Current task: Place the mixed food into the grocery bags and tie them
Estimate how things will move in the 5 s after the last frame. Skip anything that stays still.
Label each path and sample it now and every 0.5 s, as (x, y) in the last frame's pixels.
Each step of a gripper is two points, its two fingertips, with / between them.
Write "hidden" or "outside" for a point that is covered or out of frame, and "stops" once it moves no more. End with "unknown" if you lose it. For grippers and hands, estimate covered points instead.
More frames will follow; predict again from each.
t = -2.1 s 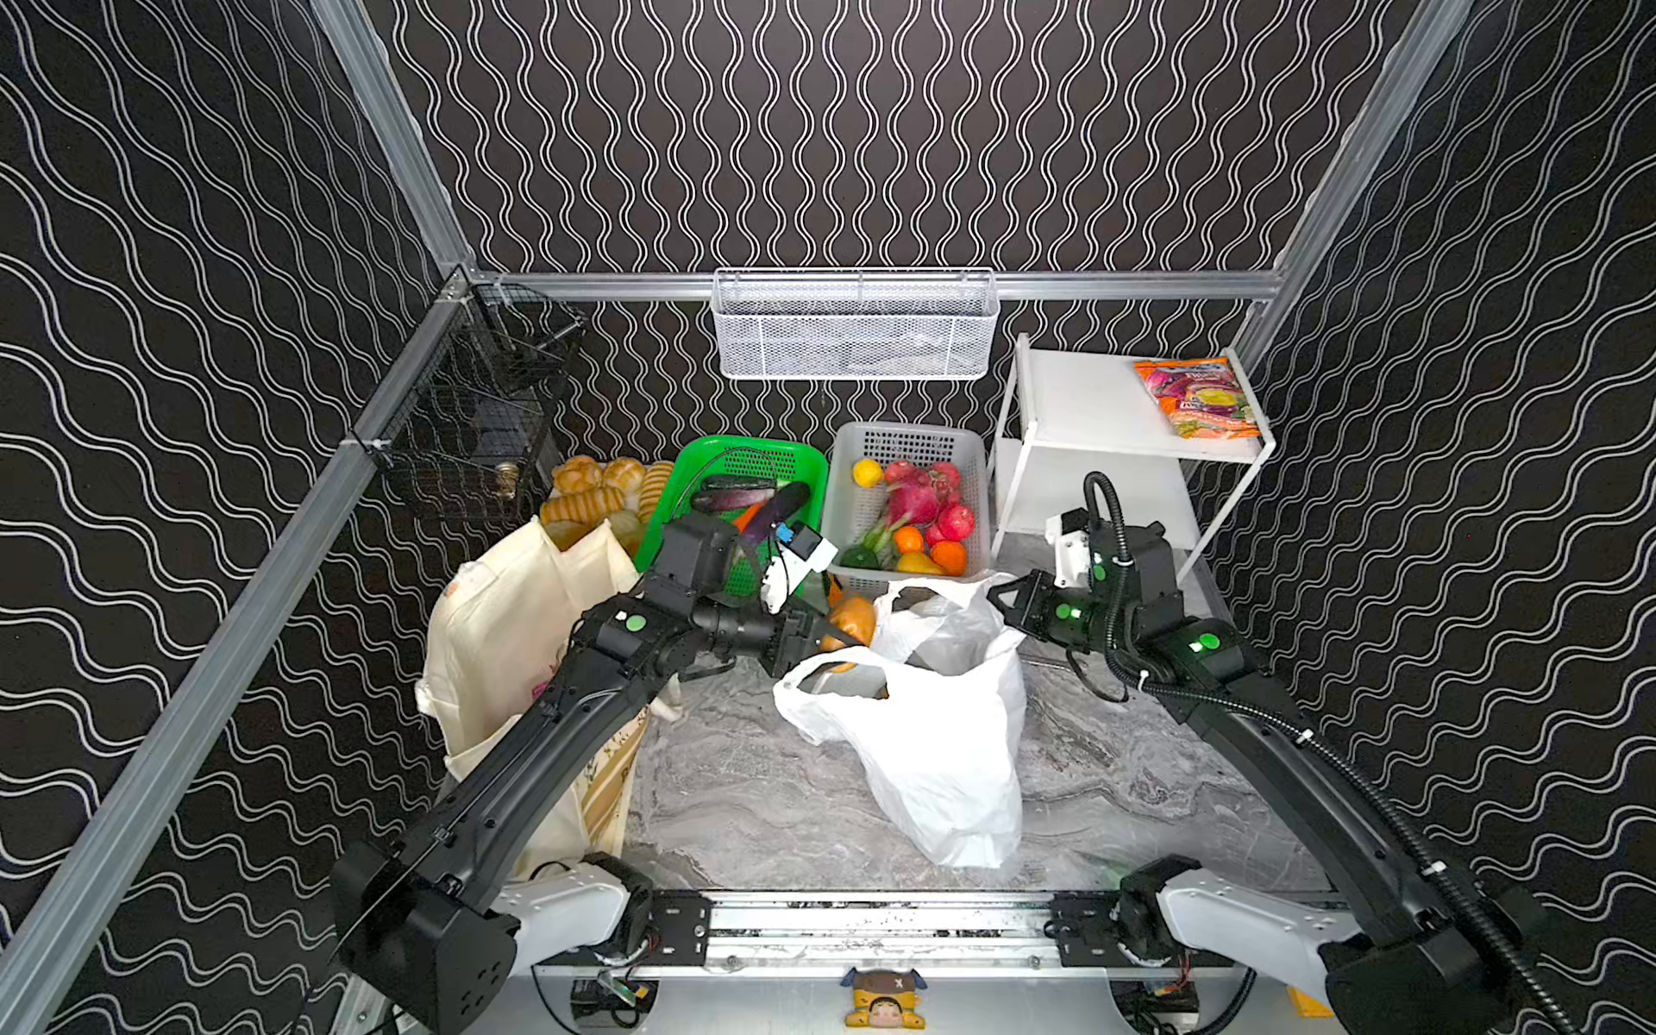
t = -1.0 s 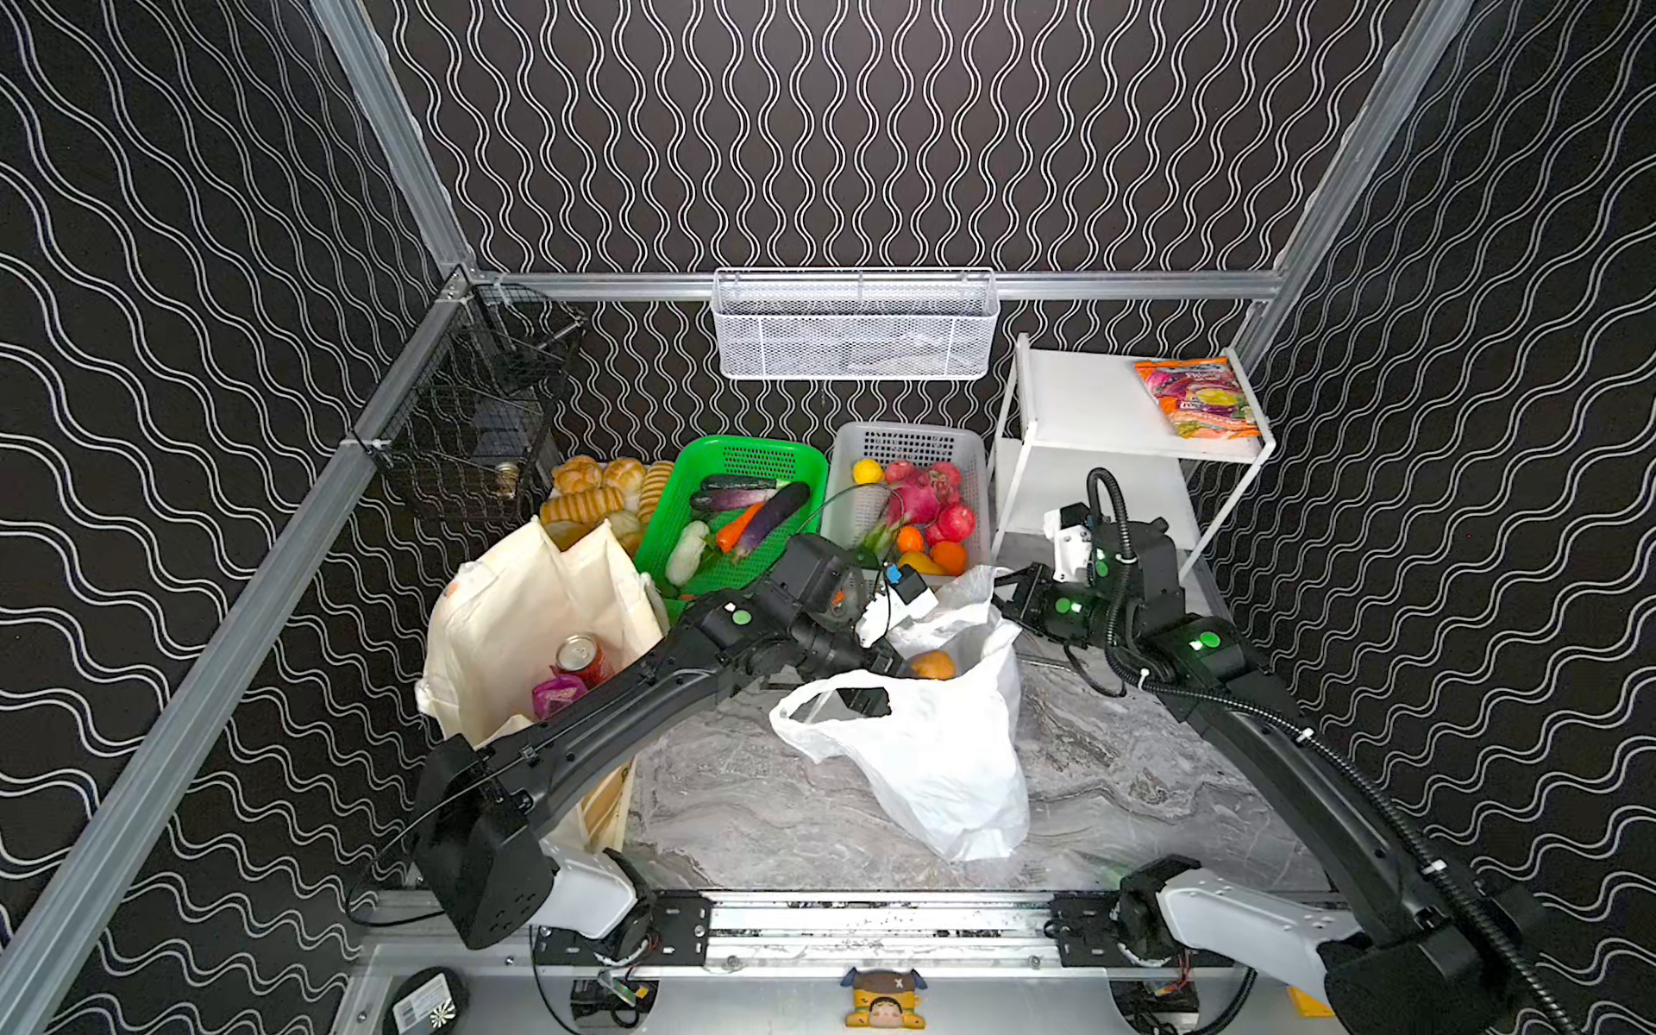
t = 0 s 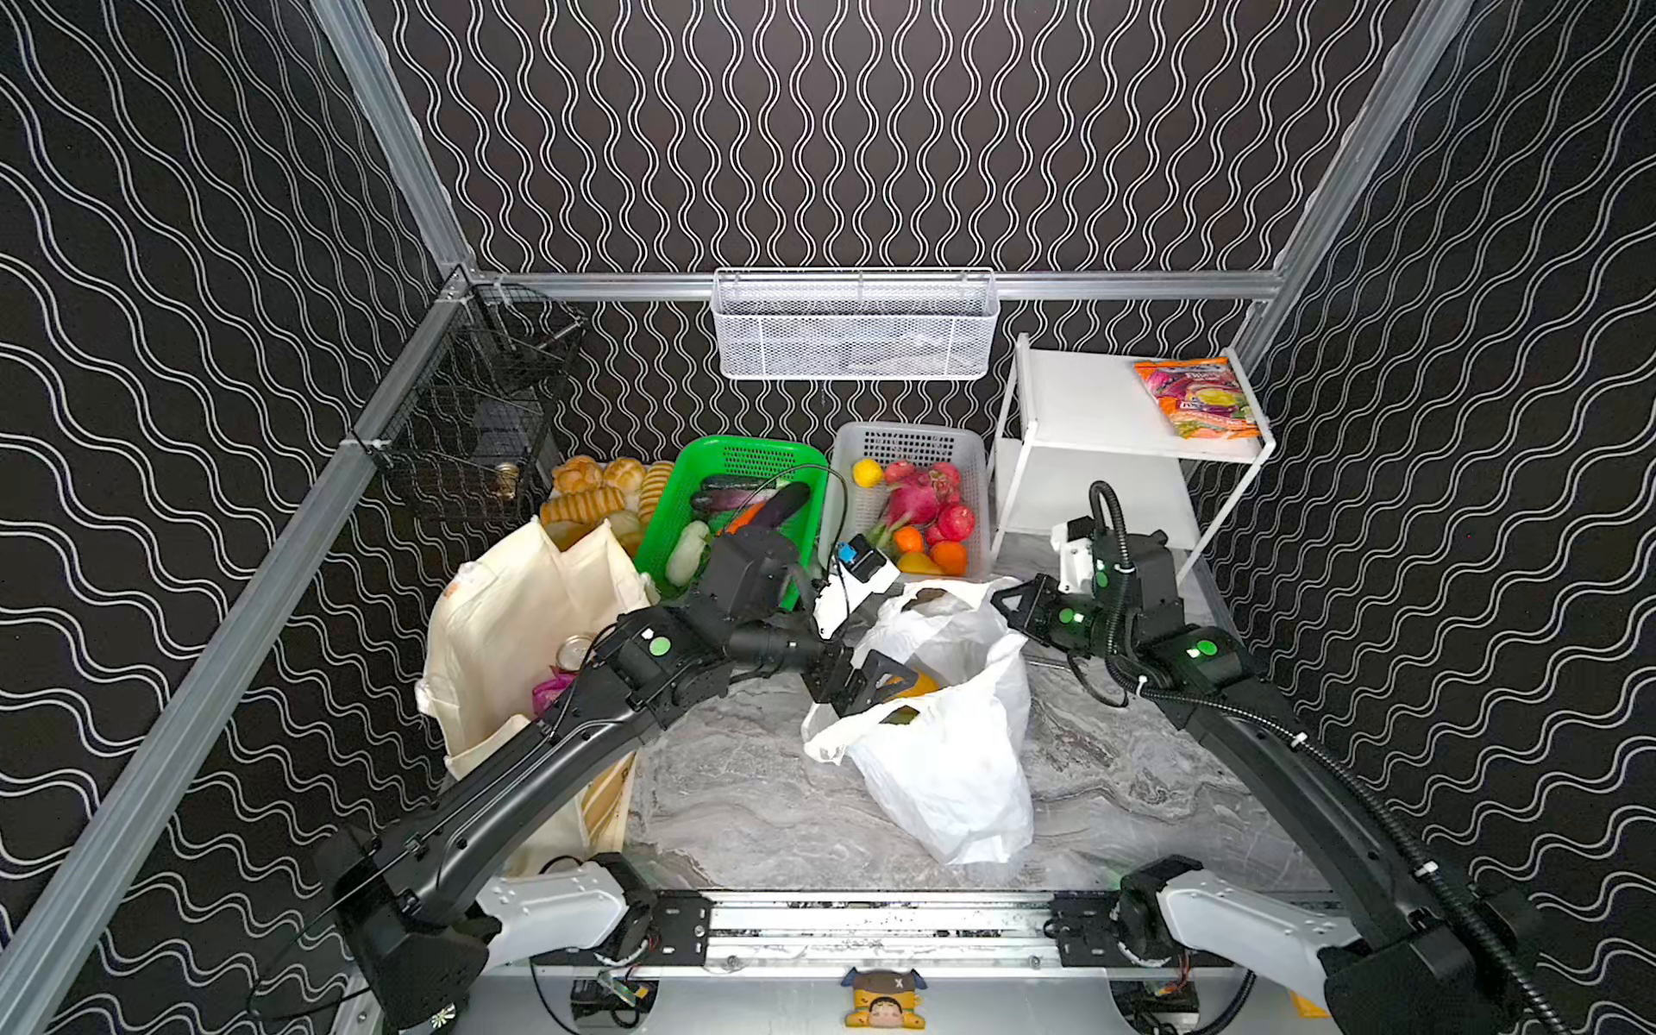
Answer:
orange-yellow fruit: (916, 691) (910, 691) (904, 688) (908, 686) (905, 688) (902, 690) (893, 700) (880, 750) hidden hidden (879, 756)
green mango: hidden hidden hidden hidden hidden hidden (898, 740) (903, 776) hidden (933, 779) (925, 780)
robot's left gripper: (877, 625)/(915, 680) (896, 598)/(935, 649) (927, 602)/(929, 605) (922, 588)/(923, 589) (920, 589)/(921, 590) (921, 591)/(922, 592) (877, 561)/(878, 562) (820, 551)/(821, 551) (758, 524)/(834, 547) (961, 535)/(1011, 577) (998, 584)/(1028, 605)
robot's right gripper: (994, 592)/(995, 592) (990, 600)/(992, 600) (987, 600)/(995, 602) (1013, 604)/(1032, 599) (882, 728)/(903, 681) (834, 699)/(850, 671) (968, 651)/(969, 650) (1040, 581)/(1041, 581) (1012, 573)/(1013, 573) (1015, 585)/(1016, 584) (1014, 590)/(1015, 590)

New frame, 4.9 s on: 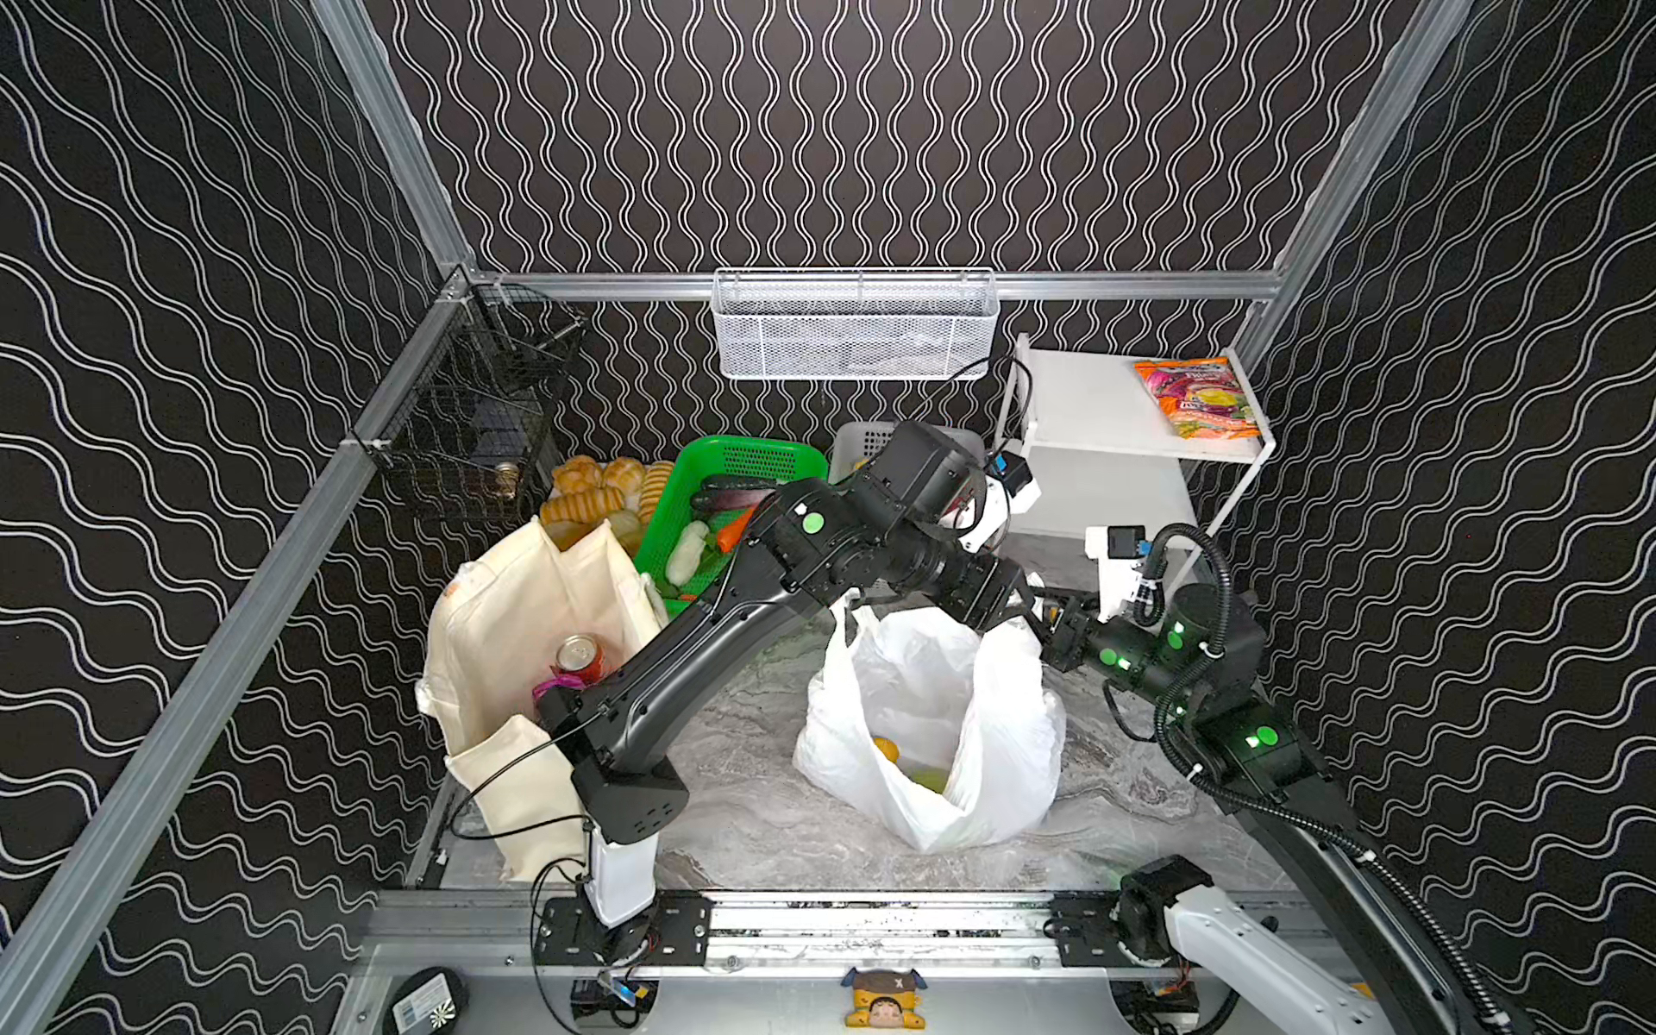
white plastic bag: (931, 724) (925, 718) (917, 715) (918, 714) (914, 719) (913, 711) (913, 703) (915, 700) (912, 686) (909, 675) (899, 700)
green mango: (926, 781) (920, 773) (916, 765) (916, 761) hidden hidden hidden hidden hidden (907, 730) hidden
robot's left gripper: (991, 577)/(1030, 603) (1008, 581)/(1009, 582) (1014, 563)/(1015, 563) (1011, 563)/(1012, 564) (999, 549)/(1000, 550) (977, 526)/(1003, 541) (795, 507)/(869, 553) (765, 559)/(811, 587) (834, 546)/(836, 548) (811, 494)/(812, 496) (878, 531)/(879, 532)
robot's right gripper: (1015, 589)/(1016, 589) (999, 610)/(1012, 600) (982, 653)/(1003, 599) (966, 657)/(983, 594) (934, 627)/(955, 602) (967, 607)/(968, 607) (996, 580)/(996, 580) (984, 582)/(984, 582) (957, 595)/(957, 595) (970, 626)/(970, 626) (929, 604)/(929, 604)

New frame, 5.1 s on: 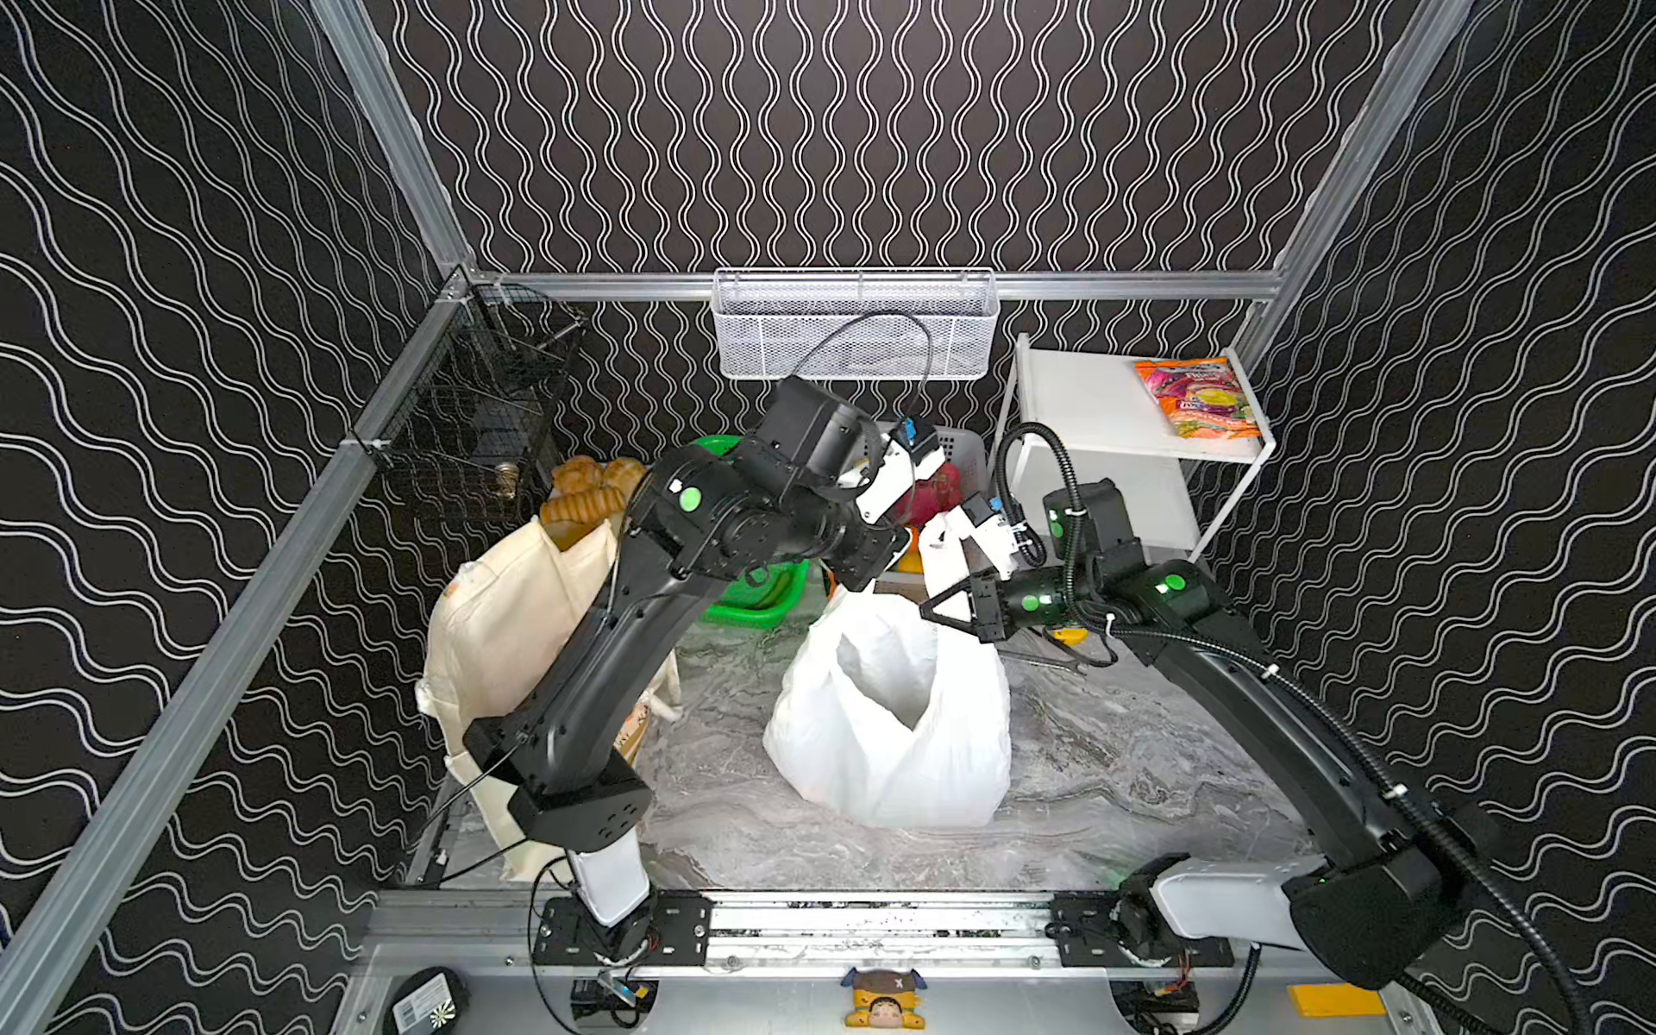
robot's left gripper: (898, 539)/(899, 540) (977, 578)/(977, 579) (1011, 587)/(1012, 589) (1015, 600)/(1016, 602) (1022, 595)/(1023, 596) (1023, 588)/(1024, 590) (943, 519)/(983, 568) (970, 550)/(991, 566) (966, 569)/(967, 570) (938, 616)/(939, 617) (929, 656)/(929, 656)
robot's right gripper: (921, 608)/(921, 607) (925, 611)/(926, 609) (939, 659)/(939, 622) (947, 687)/(937, 631) (945, 676)/(934, 627) (941, 641)/(941, 641) (943, 633)/(943, 633) (942, 629)/(942, 629) (940, 634)/(942, 624) (943, 610)/(943, 607) (941, 619)/(940, 610)

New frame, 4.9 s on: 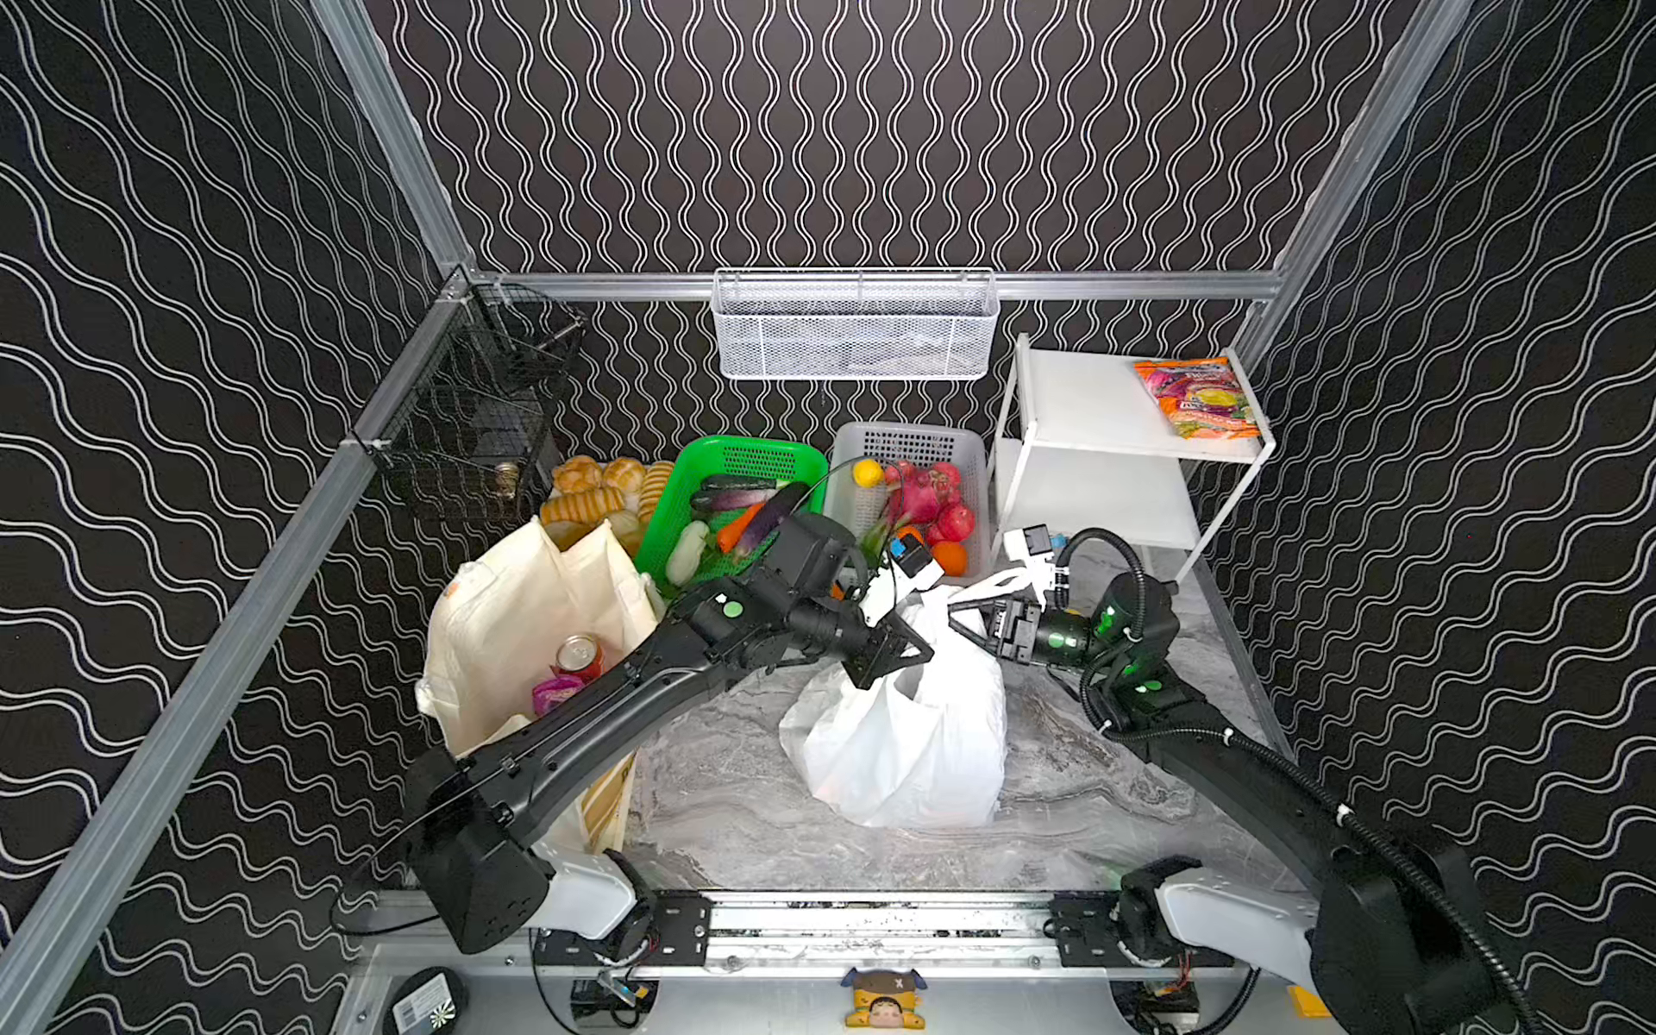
robot's left gripper: (931, 655)/(932, 655) (926, 658)/(927, 659) (927, 655)/(939, 672) (915, 607)/(943, 654) (877, 585)/(916, 635) (891, 590)/(922, 644) (918, 621)/(938, 662) (907, 628)/(925, 673) (906, 645)/(917, 669) (916, 640)/(917, 641) (937, 618)/(938, 618)
robot's right gripper: (941, 613)/(941, 608) (939, 627)/(939, 611) (939, 612)/(939, 612) (944, 615)/(944, 614) (946, 618)/(946, 617) (946, 619)/(946, 619) (946, 619)/(946, 619) (946, 618)/(946, 617) (946, 619)/(946, 619) (942, 650)/(946, 628) (924, 720)/(921, 702)

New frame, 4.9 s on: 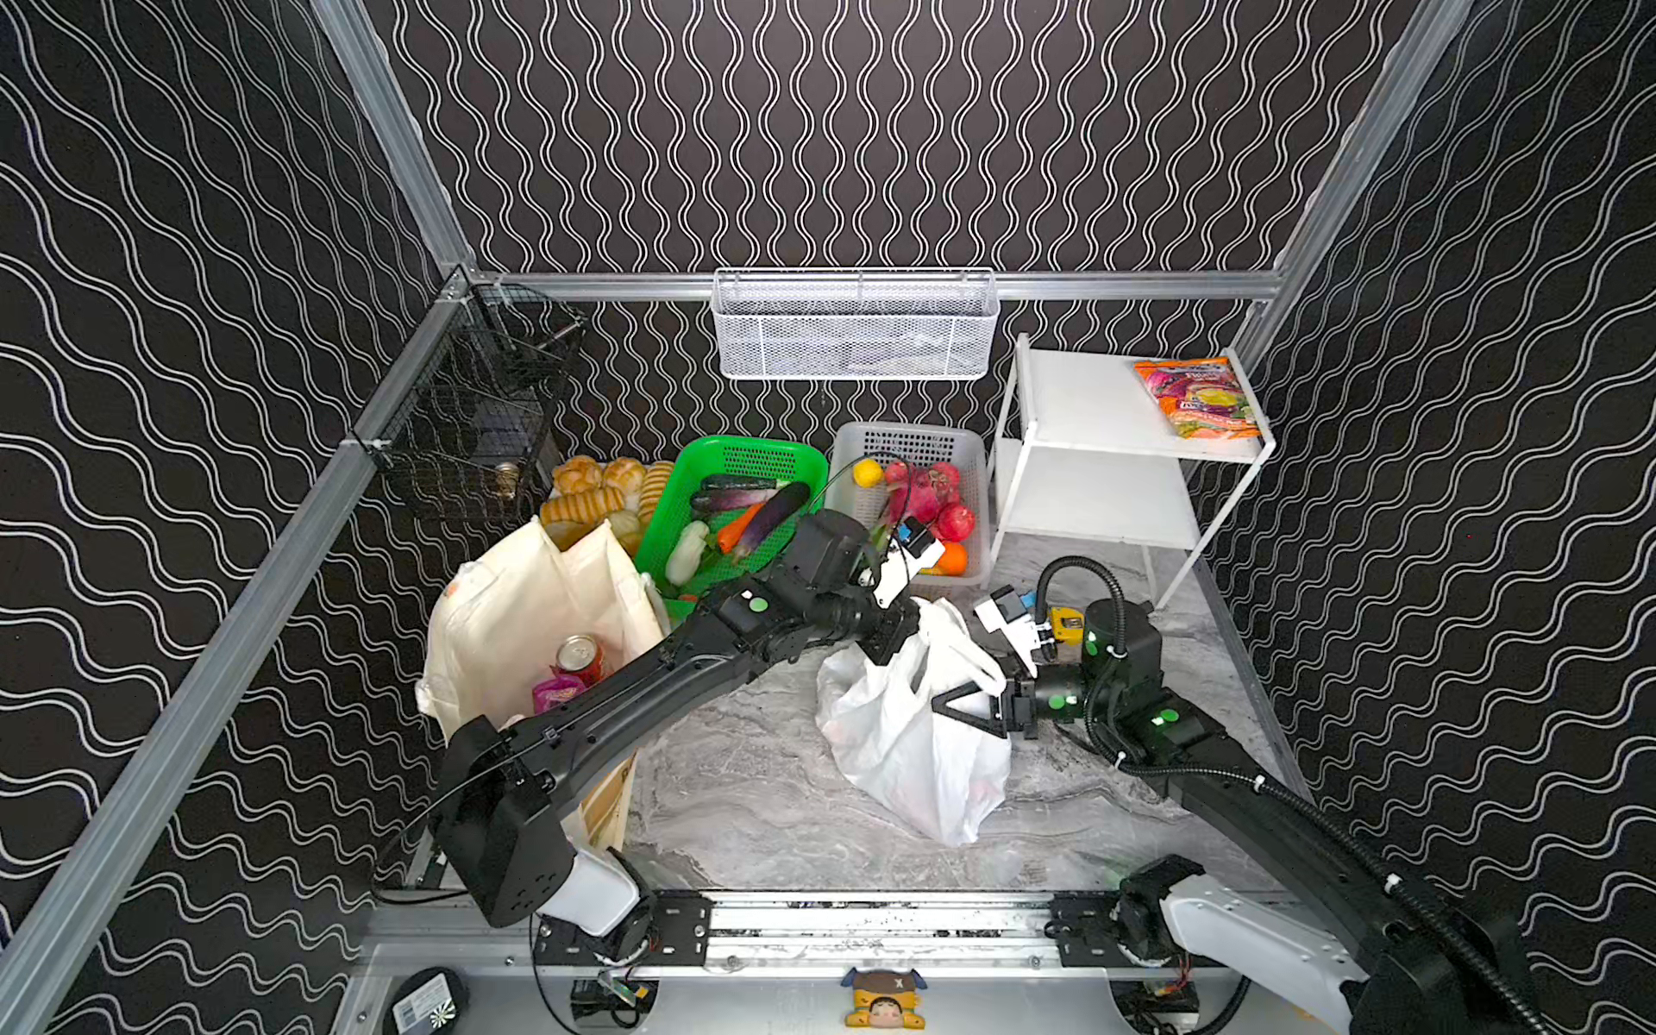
robot's left gripper: (932, 620)/(933, 621) (941, 622)/(942, 623) (950, 619)/(951, 620) (953, 622)/(953, 623) (958, 627)/(959, 627) (955, 626)/(955, 627) (940, 615)/(946, 626) (900, 610)/(923, 641) (939, 614)/(979, 623) (956, 636)/(957, 636) (941, 635)/(942, 635)
robot's right gripper: (932, 707)/(930, 689) (921, 733)/(926, 698) (978, 669)/(984, 656) (951, 641)/(955, 640) (942, 651)/(956, 634) (946, 630)/(952, 624) (960, 627)/(960, 627) (961, 626)/(961, 626) (960, 622)/(960, 622) (966, 631)/(966, 631) (988, 651)/(992, 648)

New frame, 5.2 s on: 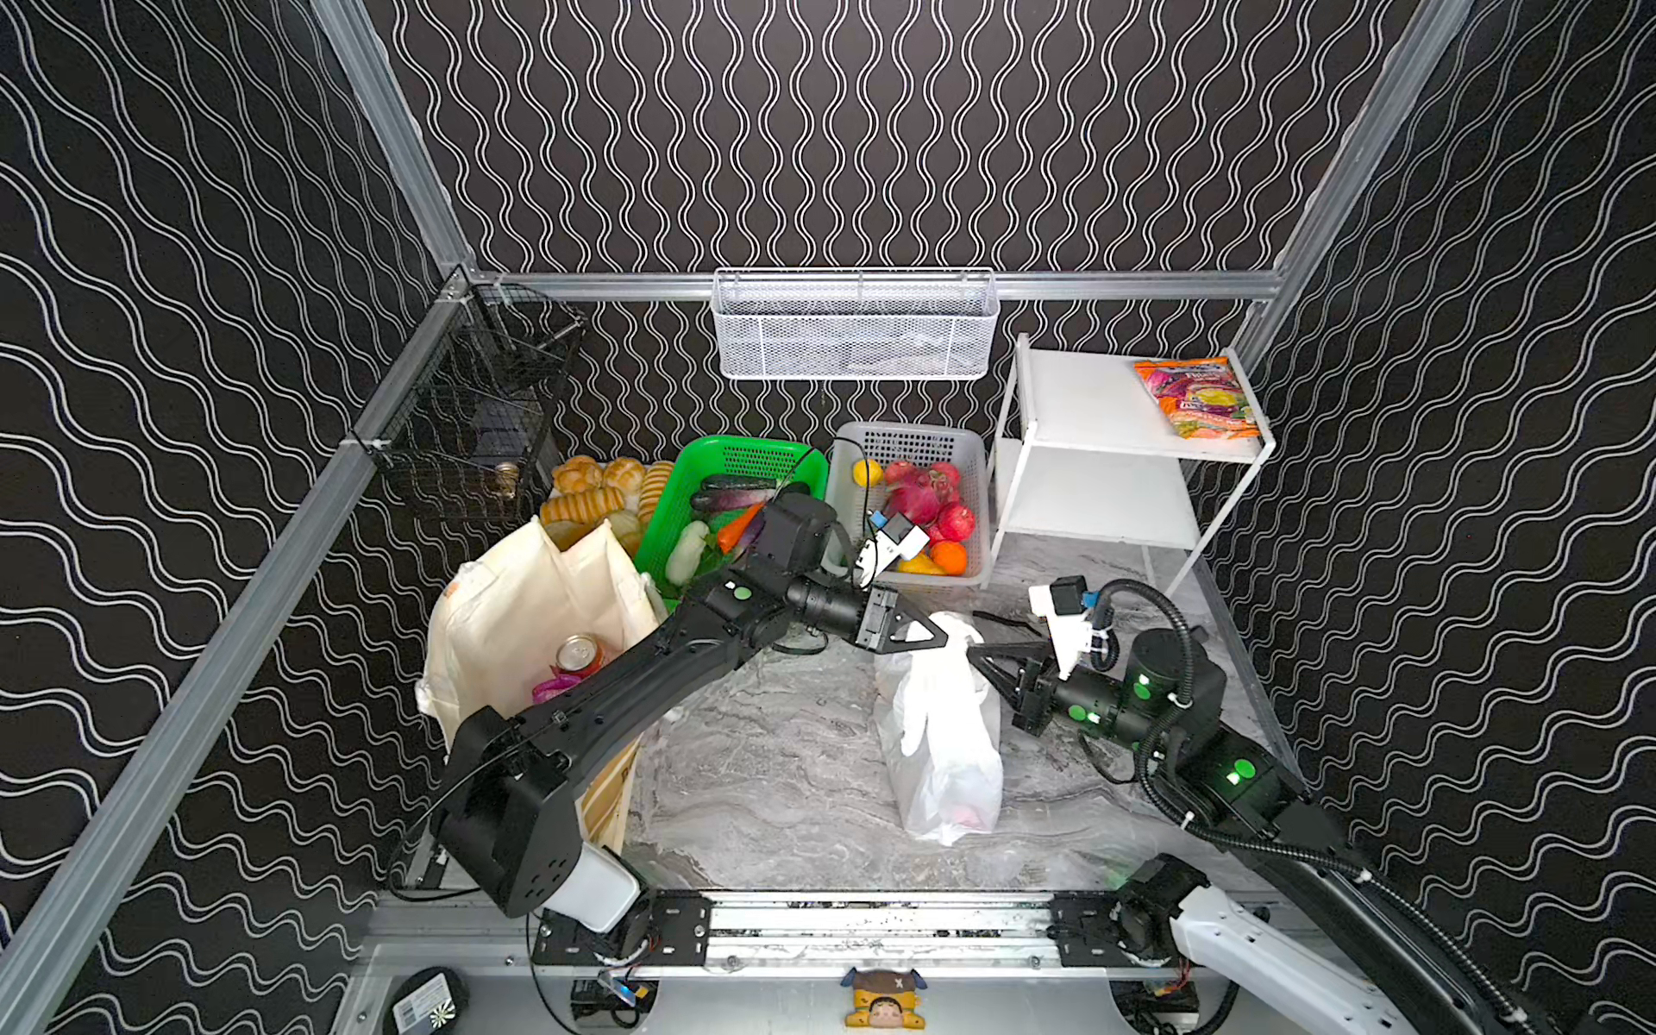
robot's right gripper: (970, 651)/(971, 651) (992, 623)/(1000, 618) (1009, 657)/(1017, 647) (972, 675)/(973, 672) (969, 670)/(970, 667) (968, 676)/(968, 675) (966, 667)/(966, 666) (969, 652)/(970, 650) (909, 692)/(911, 686) (969, 662)/(977, 652) (951, 650)/(969, 626)

